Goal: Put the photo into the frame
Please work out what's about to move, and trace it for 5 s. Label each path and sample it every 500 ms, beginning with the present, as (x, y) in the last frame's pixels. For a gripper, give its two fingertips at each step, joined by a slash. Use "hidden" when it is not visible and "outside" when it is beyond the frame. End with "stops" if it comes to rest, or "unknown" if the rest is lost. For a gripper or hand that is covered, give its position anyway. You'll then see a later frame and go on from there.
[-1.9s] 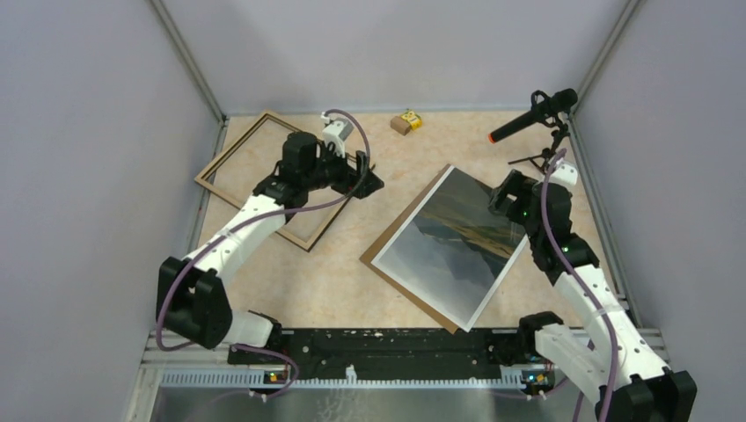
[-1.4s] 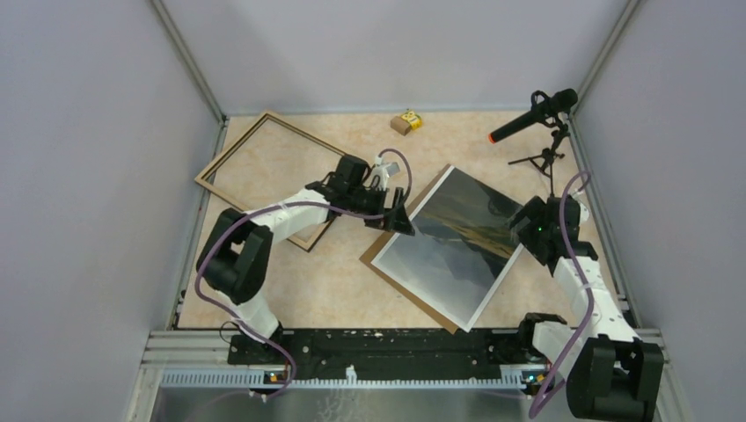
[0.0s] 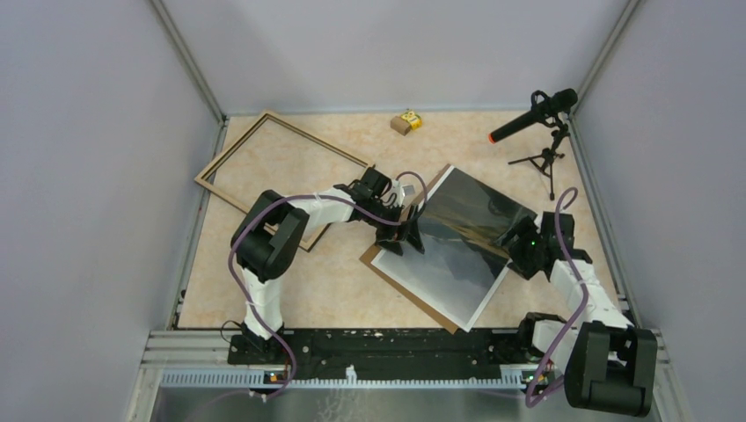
clear plastic sheet: (455, 242) (452, 242) (450, 241) (447, 239) (446, 238) (444, 237) (440, 230) (438, 227) (437, 225) (440, 234) (442, 236)
robot's left gripper: (404, 254)/(424, 252) (404, 255)/(424, 252) (404, 255)/(424, 252) (405, 255)/(425, 252) (405, 253)/(425, 252) (388, 192)/(410, 205) (351, 192)/(372, 187) (347, 189)/(369, 183) (355, 181)/(376, 170) (356, 187)/(375, 176) (362, 196)/(380, 184)
robot's right gripper: (492, 243)/(508, 263) (484, 248)/(501, 268) (483, 236)/(497, 256) (480, 228)/(488, 239) (481, 234)/(481, 235) (477, 234)/(477, 234) (477, 220)/(477, 220) (467, 197)/(467, 197) (469, 210)/(469, 210) (473, 233)/(473, 233) (469, 233)/(472, 238)

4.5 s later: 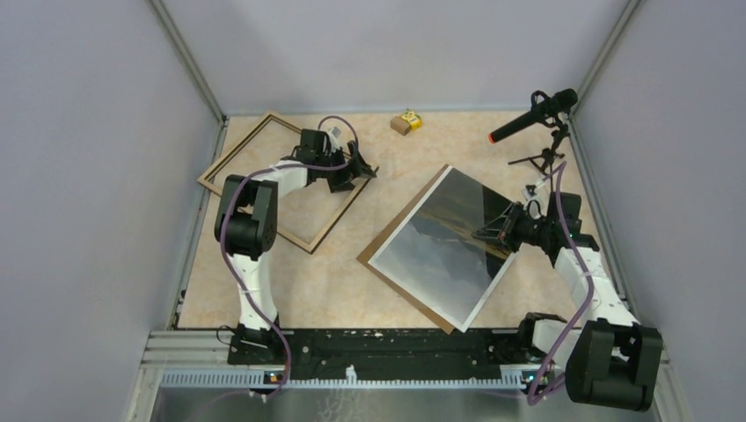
wooden picture frame: (289, 178) (295, 185) (302, 196) (306, 203) (311, 206) stops
clear plastic sheet: (441, 234) (442, 237) (448, 238) (457, 210) (449, 191) (418, 180) (406, 175) (400, 168) (397, 164) (395, 163) (389, 167)
robot's left gripper: (356, 188)/(375, 176) (362, 196)/(380, 184) (371, 204)/(388, 192) (375, 215)/(393, 205) (360, 192)/(384, 189) (324, 155)/(355, 158) (301, 183)/(326, 173) (324, 205)/(329, 189) (331, 196)/(331, 188) (332, 186)/(329, 183) (331, 184)/(331, 184)
robot's right gripper: (473, 233)/(473, 233) (469, 233)/(472, 238) (479, 239)/(479, 239) (497, 198)/(497, 198) (480, 175)/(480, 175) (421, 164)/(421, 164) (404, 153)/(404, 153) (415, 149)/(415, 149) (416, 143)/(416, 143) stops

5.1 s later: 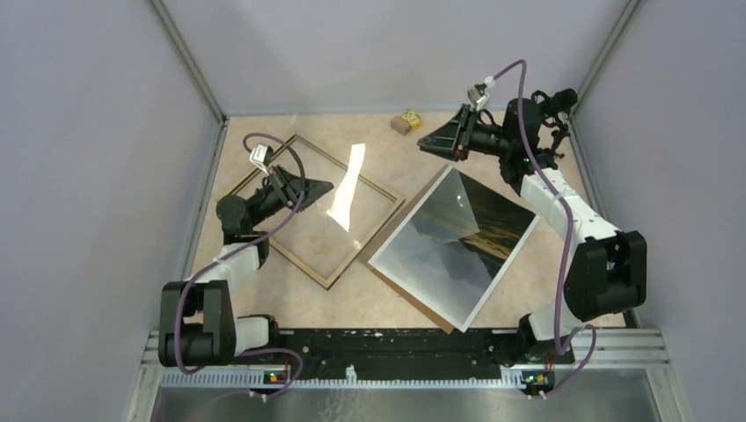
clear plastic sheet: (387, 169) (346, 182) (322, 194) (314, 203) stops
robot's left gripper: (331, 182)/(331, 182) (316, 173)/(316, 173) (308, 177)/(308, 177) (296, 202)/(296, 202) (289, 208)/(289, 208) (286, 208)/(286, 208) (283, 211)/(283, 211) (282, 213)/(282, 213) stops
robot's right gripper: (418, 141)/(420, 145) (442, 152)/(463, 156) (447, 165)/(468, 167) (441, 169)/(467, 171) stops

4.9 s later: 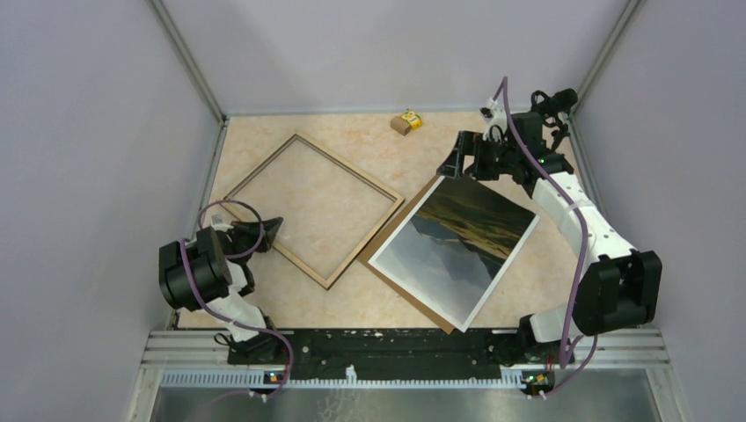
robot's left gripper: (280, 217)/(280, 217) (283, 218)/(283, 218) (284, 221)/(284, 221) (283, 212)/(283, 212) (284, 212)/(284, 212) (288, 219)/(287, 211) (285, 223)/(286, 201) (278, 226)/(285, 198) (276, 233)/(288, 206) (269, 237)/(284, 210) (326, 186)/(352, 180)

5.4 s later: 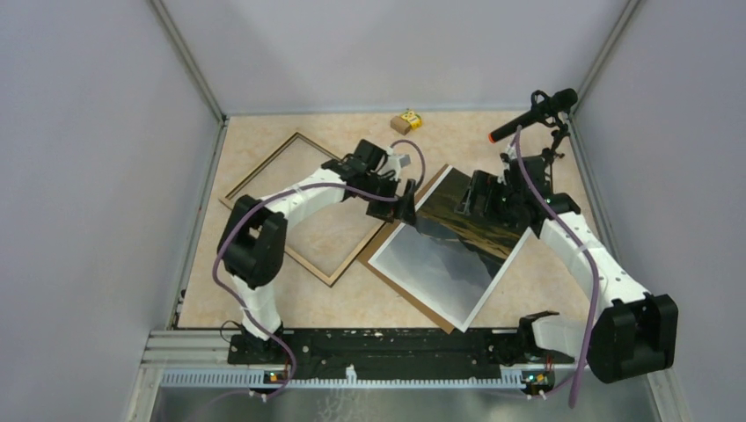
landscape photo: (455, 245) (455, 245) (455, 245) (453, 244) (452, 239) (451, 234) (469, 210) (425, 151) (377, 176) (348, 190) (337, 193)
robot's left gripper: (394, 221)/(417, 225) (403, 262)/(426, 261) (405, 266)/(427, 261) (406, 267)/(428, 262) (407, 268)/(428, 262) (406, 266)/(428, 261) (387, 206)/(413, 214) (294, 167)/(329, 163) (227, 176)/(261, 153) stops
robot's right gripper: (456, 209)/(486, 218) (500, 241)/(526, 265) (507, 239)/(526, 263) (498, 232)/(510, 252) (497, 221)/(505, 237) (485, 229)/(489, 233) (499, 195)/(499, 195) (434, 119)/(434, 119) (338, 161)/(339, 161) (304, 182)/(304, 182) (294, 187)/(294, 187)

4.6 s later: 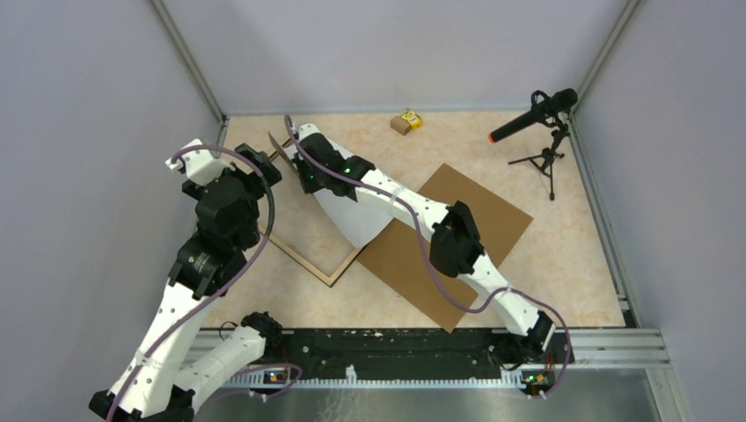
landscape photo: (342, 190) (336, 193) (333, 195) (330, 195) (325, 196) (323, 198) (323, 199) (320, 201) (315, 204) stops
robot's left gripper: (228, 176)/(262, 153) (231, 174)/(266, 153) (233, 173)/(268, 153) (234, 173)/(269, 153) (236, 173)/(271, 153) (236, 172)/(270, 152) (236, 172)/(271, 152) (237, 172)/(271, 152) (245, 168)/(282, 152) (262, 164)/(297, 152) (348, 198)/(372, 195)
robot's right gripper: (300, 183)/(300, 183) (294, 190)/(294, 190) (291, 192)/(291, 192) (290, 196)/(290, 196) (284, 197)/(284, 197) (283, 198)/(283, 198) (290, 194)/(290, 194) (280, 195)/(292, 192) (280, 210)/(308, 200) (357, 200)/(386, 195) (434, 231)/(466, 233)

